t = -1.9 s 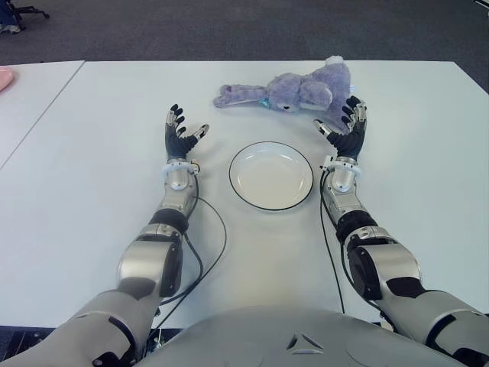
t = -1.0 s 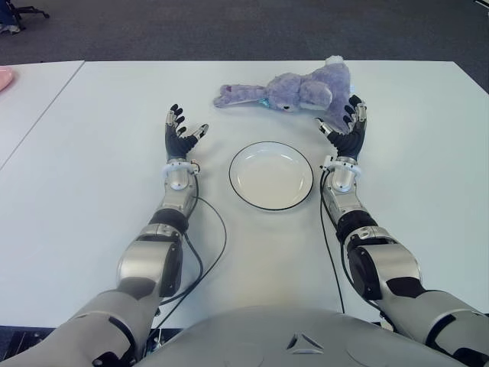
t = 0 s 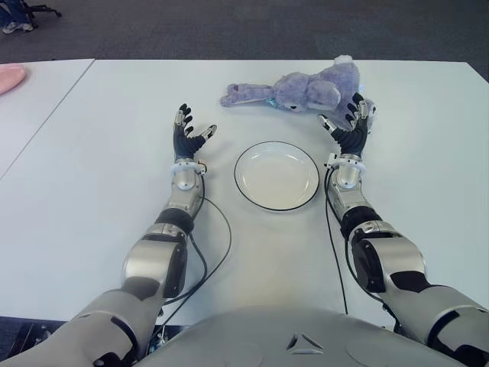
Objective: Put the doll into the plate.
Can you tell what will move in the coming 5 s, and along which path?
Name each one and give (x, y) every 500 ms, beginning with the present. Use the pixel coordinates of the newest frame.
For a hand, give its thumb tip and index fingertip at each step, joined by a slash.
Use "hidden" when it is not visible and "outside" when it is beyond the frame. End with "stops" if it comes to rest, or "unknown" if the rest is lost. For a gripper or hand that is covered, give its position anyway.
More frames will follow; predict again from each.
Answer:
purple plush rabbit: (312, 92) (315, 91) (318, 91) (321, 89) (323, 89) stops
right robot hand: (319, 115)/(356, 94) (319, 120)/(348, 98) (322, 128)/(347, 105) (330, 129)/(351, 104) (338, 126)/(357, 100) (342, 122)/(360, 97) (351, 114)/(367, 91) (360, 102)/(374, 87) (370, 97)/(375, 89) (375, 100)/(374, 96) (369, 115)/(368, 109)

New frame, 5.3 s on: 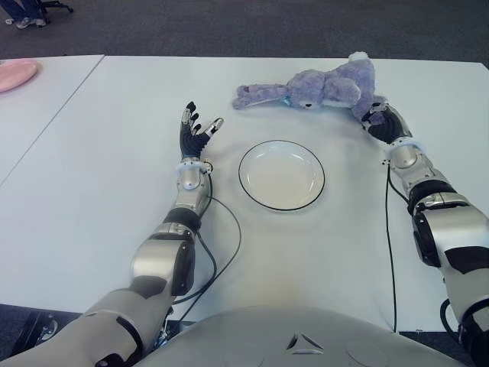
purple plush rabbit: (327, 89) (324, 89) (320, 89) (314, 103) (309, 120) (315, 134) (324, 138) (325, 137) (320, 129) (315, 120) (313, 115)
right robot hand: (364, 123)/(363, 118) (351, 128)/(357, 115) (338, 134)/(351, 112) (339, 165)/(343, 130) (343, 203)/(334, 154) (355, 219)/(342, 170) (360, 220)/(350, 170) (360, 213)/(350, 167) (356, 186)/(349, 149) (353, 159)/(348, 131) (351, 140)/(349, 119)

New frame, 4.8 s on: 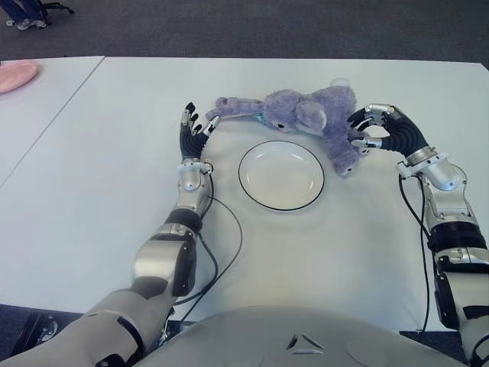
purple plush rabbit: (313, 115) (313, 115) (313, 115) (313, 115) (313, 115) (313, 115) (313, 115) (313, 115) (313, 115) (309, 113) (290, 114)
right robot hand: (351, 142)/(348, 120) (351, 136)/(351, 119) (351, 130)/(354, 117) (359, 95)/(368, 65) (369, 58)/(397, 8) (357, 73)/(380, 27) (344, 88)/(363, 45) (335, 102)/(348, 63) (329, 115)/(334, 82) (325, 114)/(328, 81) (301, 125)/(306, 89)

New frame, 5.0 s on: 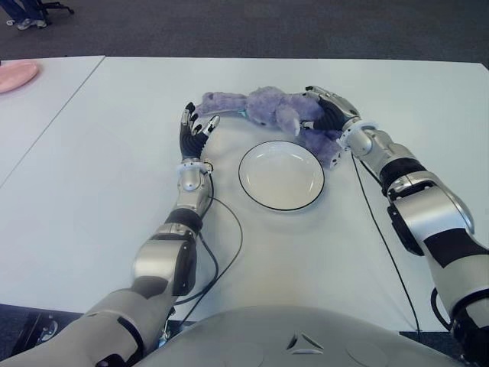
purple plush rabbit: (290, 114) (289, 116) (288, 119) (297, 114) (320, 99) (343, 83) (333, 66) (310, 76) (282, 107) (262, 142) (256, 161)
right robot hand: (301, 125)/(306, 89) (303, 123)/(307, 92) (306, 122)/(309, 95) (318, 115)/(320, 90) (344, 102)/(346, 74) (370, 89)/(371, 57) (369, 80)/(367, 39) (354, 89)/(344, 47) (330, 112)/(312, 76) (309, 136)/(286, 108) (303, 155)/(280, 129)

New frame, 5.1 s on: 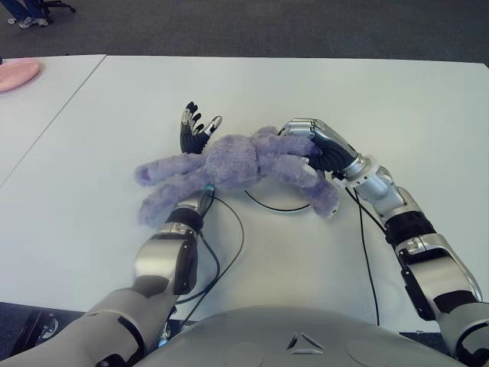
purple plush rabbit: (255, 164) (257, 168) (257, 168) (259, 167) (261, 161) (261, 158) stops
right robot hand: (303, 159)/(280, 133) (303, 167)/(281, 141) (303, 165)/(281, 141) (302, 167)/(280, 136) (309, 155)/(280, 121) (309, 145)/(283, 114) (304, 135)/(287, 106) (301, 126)/(290, 101) (303, 116)/(292, 98) (313, 108)/(288, 98) (359, 100)/(300, 74)

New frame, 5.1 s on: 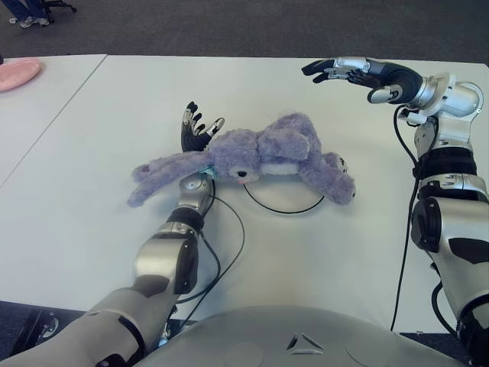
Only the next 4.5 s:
right robot hand: (368, 98)/(302, 70) (366, 99)/(302, 73) (362, 93)/(318, 63) (357, 83)/(354, 46) (347, 91)/(366, 63) (329, 109)/(353, 91) (321, 117)/(348, 99) (321, 122)/(348, 102) (326, 121)/(352, 102) (325, 123)/(352, 104)

